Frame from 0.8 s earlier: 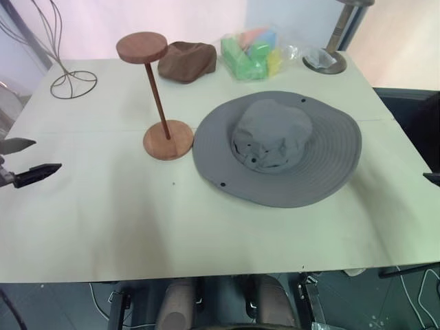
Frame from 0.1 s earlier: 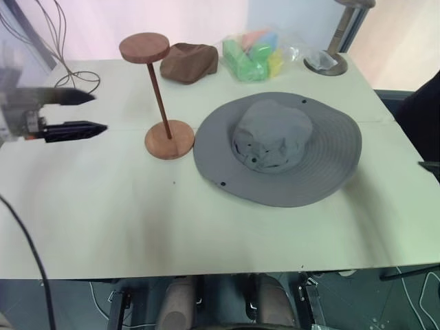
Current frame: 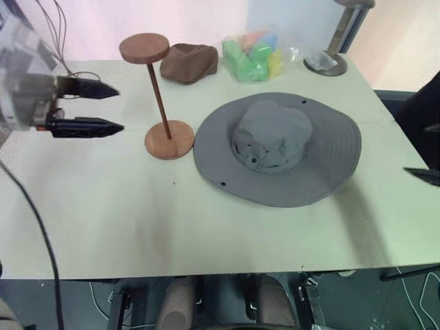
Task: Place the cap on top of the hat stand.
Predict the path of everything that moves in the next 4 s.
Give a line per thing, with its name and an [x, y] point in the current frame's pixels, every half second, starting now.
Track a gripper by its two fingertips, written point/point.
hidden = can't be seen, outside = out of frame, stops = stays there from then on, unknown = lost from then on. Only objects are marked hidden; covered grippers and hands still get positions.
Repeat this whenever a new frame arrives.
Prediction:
gray wide-brim hat: [277, 148] [277, 148] [276, 149] [274, 129] [279, 61] [223, 10] [122, 43] [125, 87] [128, 90]
left gripper: [120, 93]/[124, 128] [165, 125]/[155, 161] [168, 126]/[158, 162] [163, 120]/[154, 156] [126, 106]/[124, 140] [59, 96]/[69, 123] [19, 92]/[22, 117] [13, 85]/[10, 111] [14, 76]/[30, 99]
right gripper: [423, 129]/[403, 168] [338, 186]/[328, 225] [309, 184]/[297, 214] [301, 161]/[291, 179] [310, 77]/[309, 82] [261, 7]/[260, 13] [190, 53]/[189, 60] [181, 102]/[185, 117] [189, 97]/[192, 134]

